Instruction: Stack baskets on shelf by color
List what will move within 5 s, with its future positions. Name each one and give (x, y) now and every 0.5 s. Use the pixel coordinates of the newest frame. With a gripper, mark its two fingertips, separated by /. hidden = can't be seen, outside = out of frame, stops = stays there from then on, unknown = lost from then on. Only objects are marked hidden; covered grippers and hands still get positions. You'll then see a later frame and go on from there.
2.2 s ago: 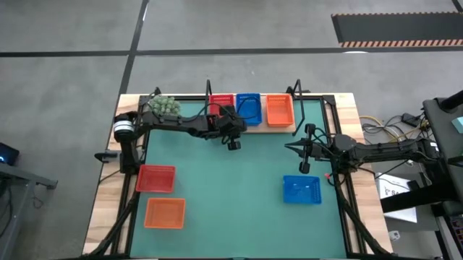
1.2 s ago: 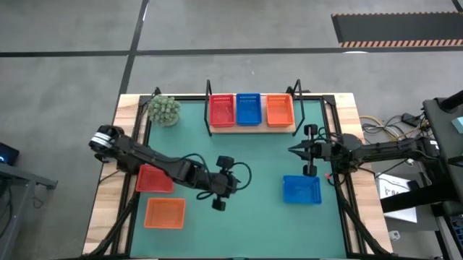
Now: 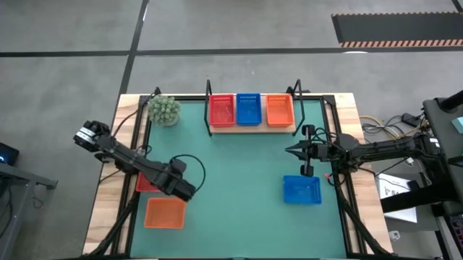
red plastic basket: (156, 178) (158, 176) (161, 173) (175, 164) (206, 147) (228, 130) (228, 114) (223, 106) (222, 106) stops
robot's left gripper: (172, 181)/(176, 184) (171, 179)/(175, 182) (173, 181)/(173, 181) (191, 183)/(191, 183) (216, 169)/(216, 169) (224, 148)/(224, 148) (226, 127)/(226, 127) (222, 118)/(222, 118) stops

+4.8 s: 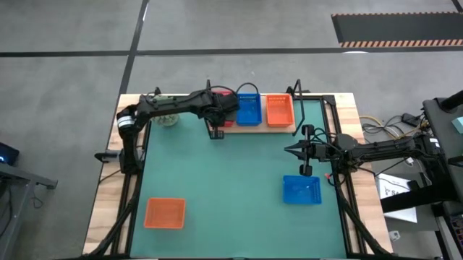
blue plastic basket: (302, 189) (302, 189) (302, 189) (302, 189) (302, 189) (302, 189) (302, 189) (302, 189) (302, 189) (297, 181) (265, 166)
robot's left gripper: (220, 120)/(220, 120) (221, 119)/(221, 124) (236, 146)/(235, 151) (234, 149)/(235, 155) (227, 145)/(228, 151) (227, 144)/(227, 150) (221, 146)/(222, 152) (214, 151)/(214, 157) stops
robot's right gripper: (286, 148)/(286, 148) (285, 149)/(285, 148) (284, 148)/(284, 148) (285, 150)/(285, 150) (269, 175)/(269, 175) (277, 195)/(277, 195) (285, 200)/(286, 199) (278, 198)/(285, 193) (280, 196)/(284, 192) (282, 196)/(282, 196) (265, 189)/(265, 189)

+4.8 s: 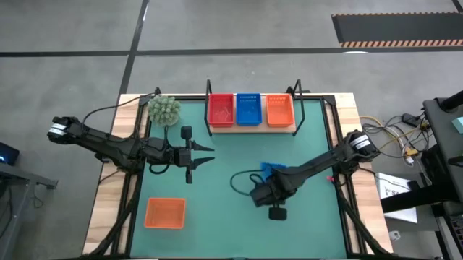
blue plastic basket: (271, 181) (255, 143) (250, 113) (250, 109) (250, 105) (250, 103) (250, 104) (250, 105) (250, 109) (250, 114) (249, 114)
robot's right gripper: (274, 199)/(274, 199) (258, 163)/(258, 163) (254, 130)/(254, 130) (254, 122)/(254, 122) (250, 119)/(250, 119) (251, 118)/(251, 118) (250, 119)/(250, 114) (245, 110)/(245, 110) (246, 122)/(246, 122) (250, 122)/(250, 122) (248, 138)/(248, 138)

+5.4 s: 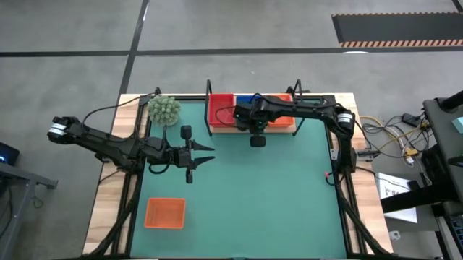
orange plastic basket: (165, 213) (165, 213) (165, 213) (165, 213) (166, 213) (173, 209) (202, 188) (219, 180) stops
robot's left gripper: (214, 150)/(215, 156) (214, 150)/(215, 156) (221, 154)/(221, 160) (188, 198)/(191, 201) (182, 211)/(186, 213) (186, 212)/(189, 214) (221, 204)/(221, 205) (226, 197)/(226, 198) (230, 193)/(228, 199) (225, 171)/(224, 178) (209, 164)/(208, 171)
robot's right gripper: (252, 129)/(252, 129) (247, 136)/(247, 136) (239, 172)/(239, 172) (253, 168)/(253, 168) (253, 169)/(253, 169) (253, 169)/(253, 169) (255, 171)/(255, 171) (258, 182)/(258, 180) (258, 185)/(257, 178) (244, 190)/(243, 183) (225, 200)/(223, 193)

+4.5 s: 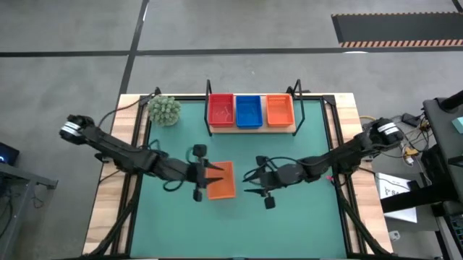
orange plastic basket: (221, 180) (219, 181) (218, 182) (221, 178) (242, 152) (264, 126) (281, 105) (280, 108) stops
robot's left gripper: (225, 171)/(224, 178) (209, 164)/(208, 171) (205, 162)/(205, 169) stops
robot's right gripper: (244, 190)/(243, 183) (225, 200)/(223, 193) (219, 206)/(218, 200) (225, 198)/(225, 198) (248, 163)/(248, 163) (274, 124)/(274, 124) (280, 117)/(280, 117) (279, 120)/(279, 118) (282, 121)/(282, 117) (255, 131)/(255, 131) (246, 129)/(246, 129)

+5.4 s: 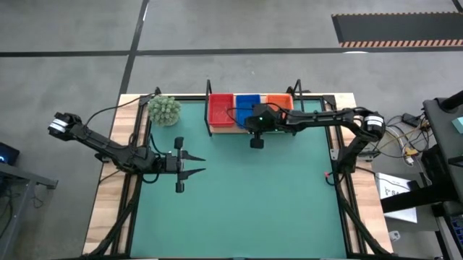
robot's left gripper: (205, 161)/(205, 168) (204, 162)/(204, 169) (192, 144)/(193, 147) (187, 150)/(187, 150) (184, 157)/(184, 157) (185, 167)/(185, 167) stops
robot's right gripper: (243, 126)/(243, 126) (241, 147)/(241, 147) (268, 144)/(268, 144) (285, 139)/(285, 139) (293, 138)/(293, 138) stops

